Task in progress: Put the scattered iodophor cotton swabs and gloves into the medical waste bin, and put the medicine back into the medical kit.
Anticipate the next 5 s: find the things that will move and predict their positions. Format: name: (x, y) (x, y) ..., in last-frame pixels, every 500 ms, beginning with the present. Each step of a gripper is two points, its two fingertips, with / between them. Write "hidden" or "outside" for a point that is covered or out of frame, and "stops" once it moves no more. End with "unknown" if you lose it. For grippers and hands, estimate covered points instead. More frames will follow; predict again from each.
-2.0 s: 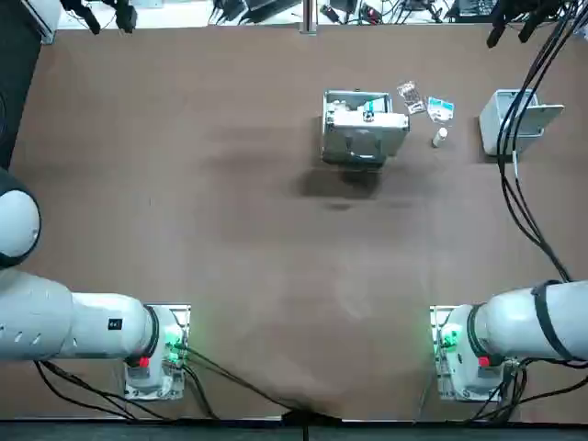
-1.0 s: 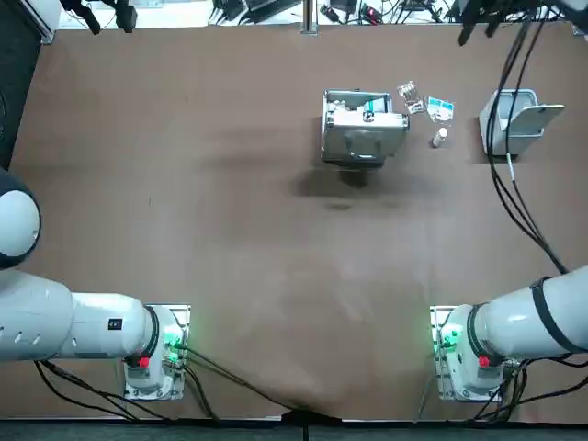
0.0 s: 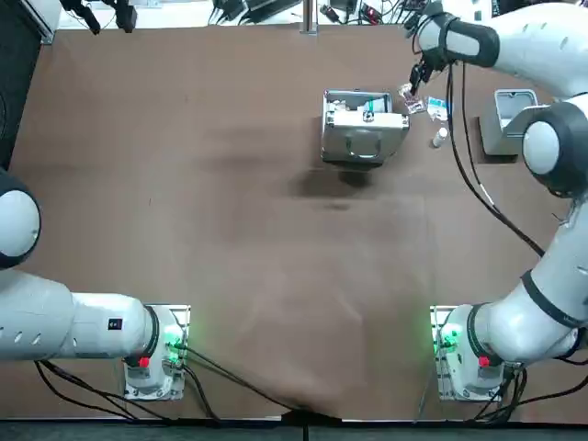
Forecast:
clear printed plastic packet: (412, 97) (412, 97) (412, 97) (412, 98) (412, 98) (413, 98) (413, 99) (414, 100) (416, 99) (417, 96) (425, 81)
right gripper: (413, 93)/(425, 81) (409, 104)/(419, 92) (412, 106)/(420, 96) (413, 109)/(421, 99) (413, 113)/(421, 103) (415, 115)/(421, 105) (415, 117)/(422, 107) (417, 119)/(422, 111) (418, 118)/(421, 114) (418, 111)/(420, 109) (426, 91)/(429, 89)

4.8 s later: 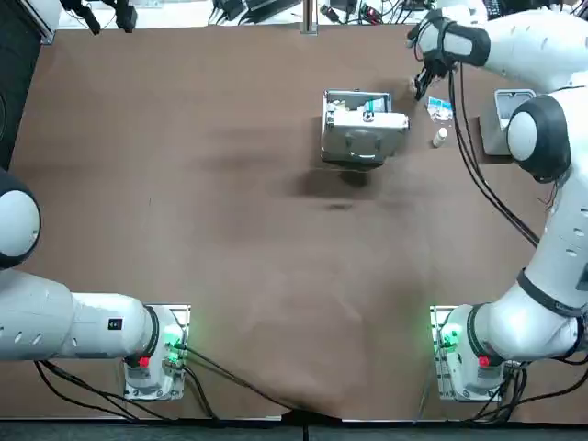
clear printed plastic packet: (416, 89) (443, 66) (487, 66) (527, 84) (527, 97) (509, 110) stops
right gripper: (417, 99)/(420, 96) (444, 74)/(447, 73) (488, 72)/(491, 70) (527, 81)/(531, 80) (529, 91)/(534, 90) (517, 92)/(530, 90) (494, 72)/(512, 65) (457, 78)/(473, 69) (427, 91)/(440, 80) (422, 104)/(433, 95) (422, 111)/(431, 102)

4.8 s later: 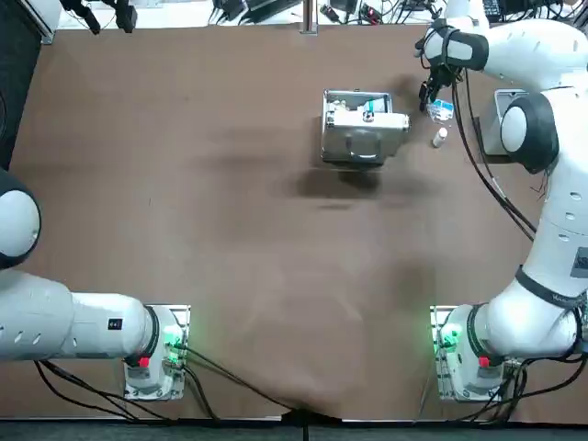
blue and white packet: (440, 111) (441, 111) (441, 112) (442, 112) (442, 111) (447, 89) (484, 77) (516, 81) hidden hidden hidden
right gripper: (422, 110)/(432, 101) (423, 111)/(431, 104) (424, 113)/(430, 106) (425, 114)/(429, 108) (427, 108)/(430, 106) (442, 80)/(446, 77) (479, 65)/(483, 63) (510, 69)/(514, 67) (504, 76)/(512, 73) (482, 81)/(497, 76) (460, 86)/(481, 79)

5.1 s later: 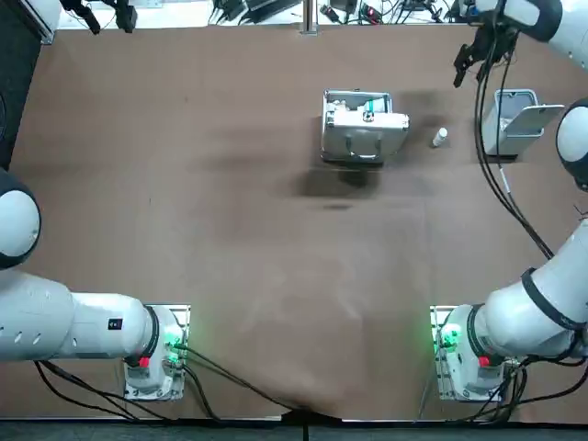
small white medicine bottle: (440, 137) (440, 137) (440, 137) (440, 137) (440, 137) (440, 137) (437, 127) (422, 96) (396, 76) (370, 89) (361, 100)
right gripper: (457, 86)/(479, 80) (445, 103)/(467, 98) (436, 119)/(457, 116) (435, 131)/(453, 128) (435, 135)/(451, 133) (435, 137)/(448, 135) (432, 127)/(444, 125) (417, 96)/(429, 94) (391, 75)/(404, 74) (366, 87)/(378, 88) (356, 98)/(369, 99)

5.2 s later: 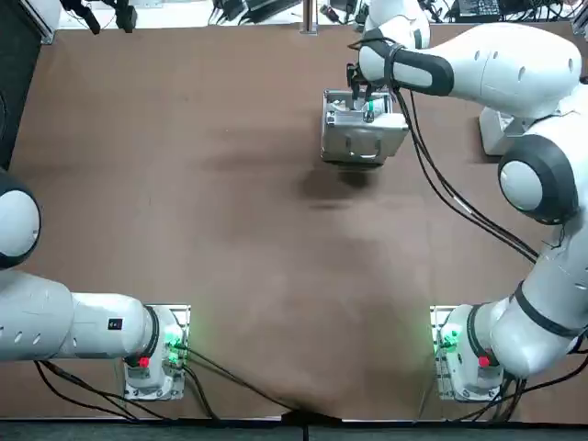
right gripper: (355, 99)/(367, 100) (350, 101)/(363, 102) (348, 104)/(362, 104) (348, 105)/(362, 105) (348, 106)/(364, 106) (348, 97)/(371, 99) (366, 72)/(389, 74) (408, 46)/(436, 44) (448, 32)/(480, 30) (480, 33)/(513, 30) (493, 41)/(527, 38)

